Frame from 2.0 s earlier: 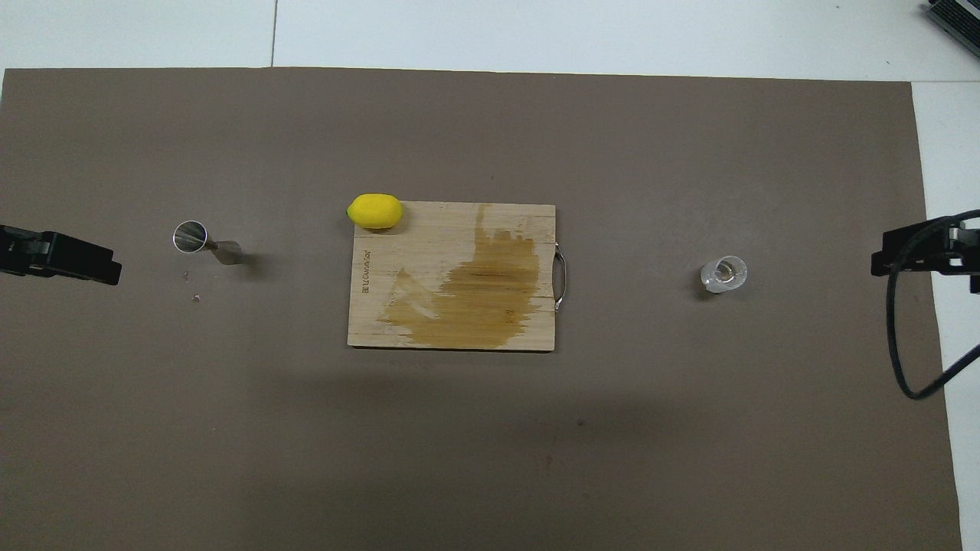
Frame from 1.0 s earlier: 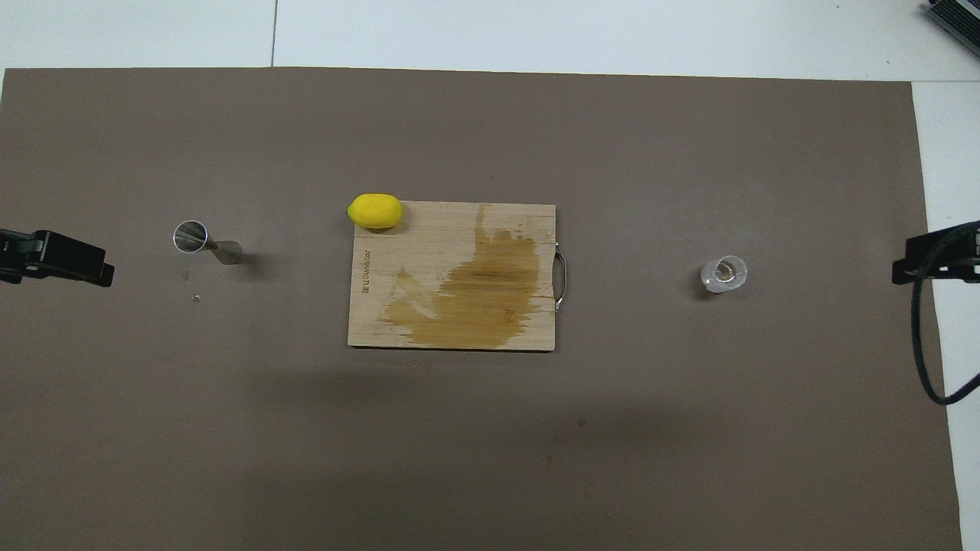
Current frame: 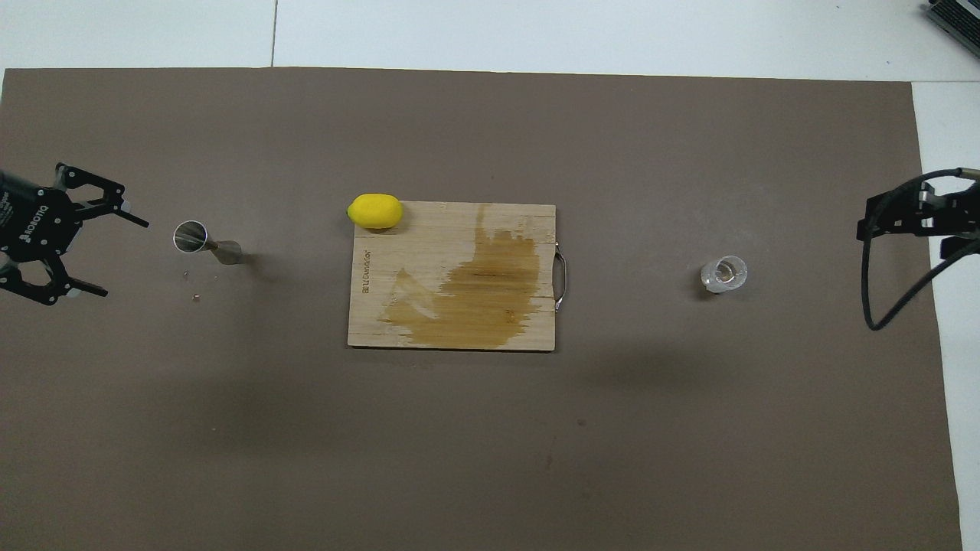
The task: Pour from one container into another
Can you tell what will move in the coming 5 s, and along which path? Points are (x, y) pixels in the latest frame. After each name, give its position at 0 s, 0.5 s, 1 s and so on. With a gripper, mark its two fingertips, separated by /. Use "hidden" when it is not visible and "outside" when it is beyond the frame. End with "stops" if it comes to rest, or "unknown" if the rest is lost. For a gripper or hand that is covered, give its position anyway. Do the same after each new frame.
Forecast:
robot's left gripper: (140, 223)/(104, 287) (134, 197)/(125, 263) (133, 207)/(139, 266) (137, 215)/(148, 269) (149, 231)/(161, 283) (146, 229)/(158, 281) (138, 215)/(154, 268) (166, 218)/(179, 273) (186, 223)/(197, 278) (199, 220)/(210, 277) (204, 226)/(212, 266)
robot's right gripper: (940, 246)/(862, 228) (909, 246)/(847, 209) (835, 234)/(806, 180) (820, 244)/(808, 186) (812, 246)/(802, 184) (805, 252)/(794, 191) (795, 263)/(786, 203) (796, 281)/(793, 224) (782, 302)/(776, 249) (765, 302)/(759, 250) (766, 304)/(759, 251)

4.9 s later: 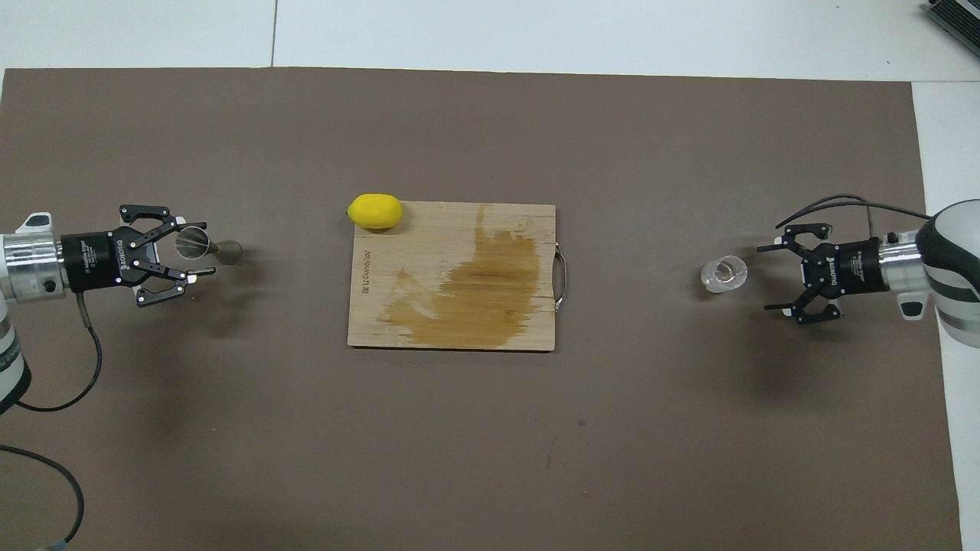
metal jigger: (207, 246) (202, 250) (194, 250) (194, 246) (245, 213) (359, 212) (438, 232) (479, 251) (496, 245) stops
small clear glass: (724, 274) (724, 274) (724, 274) (724, 274) (724, 274) (724, 274) (724, 274) (724, 275) (723, 275) (720, 269) (714, 256)
robot's left gripper: (203, 225)/(212, 268) (207, 232)/(213, 260) (207, 241)/(209, 248) (216, 237)/(218, 245) (274, 196)/(276, 205) (391, 182)/(395, 190) (469, 215)/(474, 222) (499, 238)/(503, 245) (518, 225)/(523, 232) stops
robot's right gripper: (765, 304)/(758, 251) (765, 302)/(759, 251) (756, 298)/(749, 246) (746, 300)/(741, 248) (739, 302)/(732, 251) (725, 302)/(718, 251) (721, 304)/(714, 253) (718, 301)/(712, 257) (714, 293)/(710, 265) (709, 285)/(705, 256) (702, 274)/(699, 245)

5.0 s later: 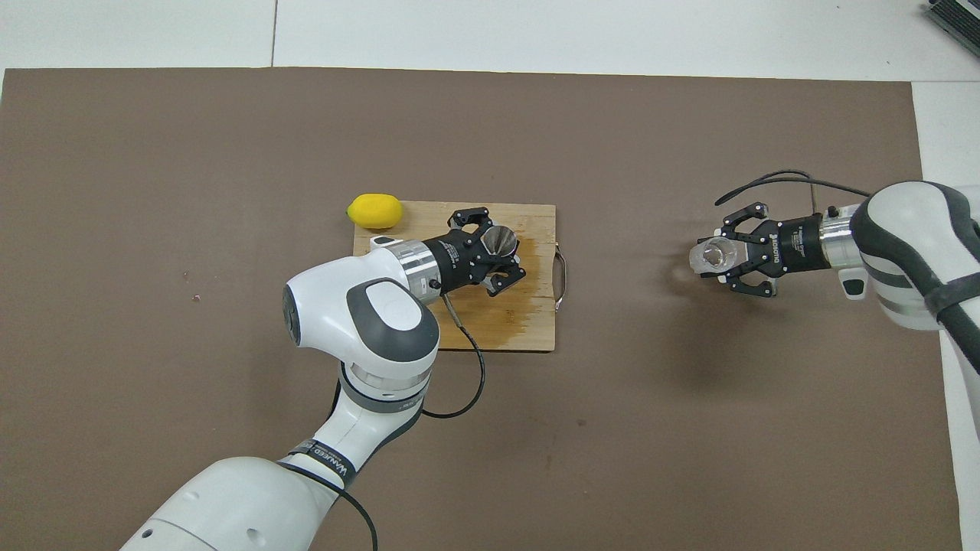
small clear glass: (714, 256) (708, 245) (693, 235) (666, 225) (639, 217) (601, 216) (552, 232) (534, 248) (531, 254) (530, 257) hidden
robot's left gripper: (517, 232)/(521, 238) (500, 222)/(524, 261) (497, 220)/(526, 266) (513, 225)/(541, 276) (497, 207)/(528, 260) (425, 177)/(449, 237) (327, 172)/(339, 236) (244, 175)/(241, 241) (216, 181)/(183, 234) (180, 201)/(120, 225) (143, 225)/(72, 229)
robot's right gripper: (702, 273)/(699, 244) (697, 262)/(695, 232) (683, 255)/(681, 224) (661, 243)/(659, 213) (630, 237)/(627, 205) (603, 237)/(601, 205) (554, 254)/(549, 222) (548, 263)/(539, 231) (551, 263)/(539, 233) (553, 259)/(539, 229) (550, 256)/(533, 227)

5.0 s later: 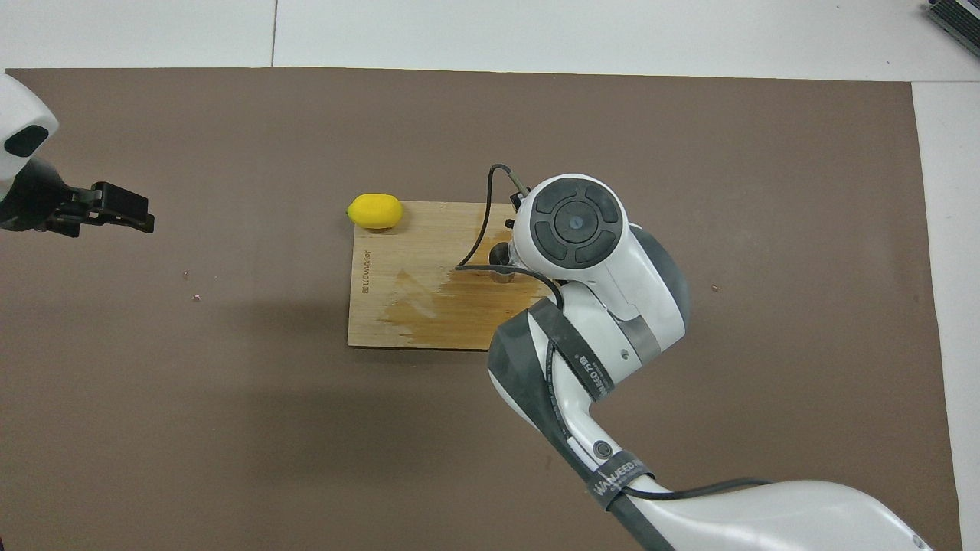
small clear glass: hidden hidden hidden hidden (524, 237) (528, 226) (560, 202) (642, 195) (695, 228) (719, 252) (712, 261)
robot's left gripper: (147, 223)/(77, 228) (98, 254)/(18, 258) (92, 264)/(11, 266) (98, 272)/(12, 269) (94, 272)/(8, 270) (100, 271)/(15, 268) stops
robot's right gripper: (550, 256)/(534, 227) (550, 253)/(532, 226) (546, 251)/(528, 223) (538, 250)/(522, 220) (540, 242)/(527, 211) (542, 237)/(533, 204) (562, 222)/(557, 188) (646, 212)/(644, 180) (700, 247)/(697, 216) (711, 265)/(709, 237) (700, 282)/(697, 252)

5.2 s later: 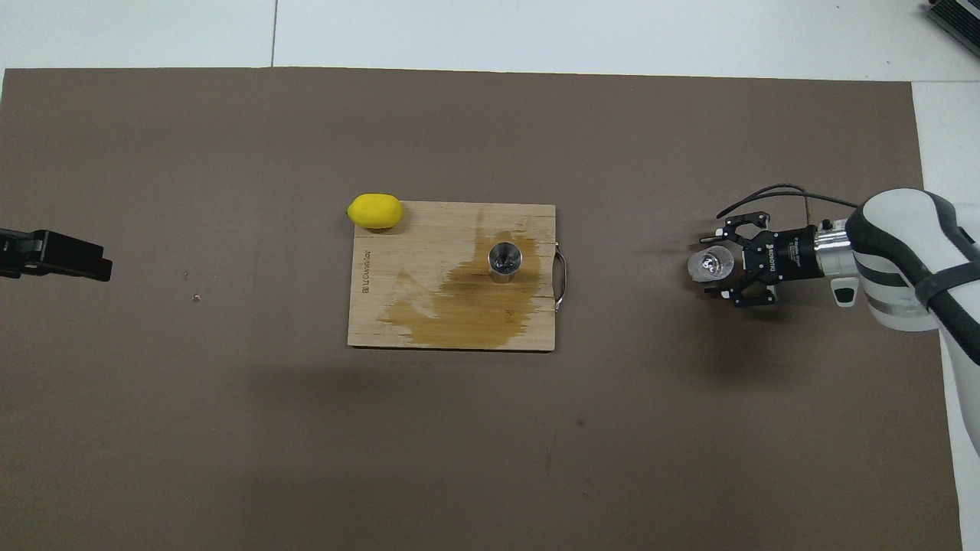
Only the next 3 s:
robot's right gripper: (705, 287)/(701, 243) (758, 286)/(744, 232) (768, 287)/(717, 258) (782, 263)/(719, 248) (914, 239)/(839, 219) (977, 246)/(888, 226) (947, 258)/(859, 248)

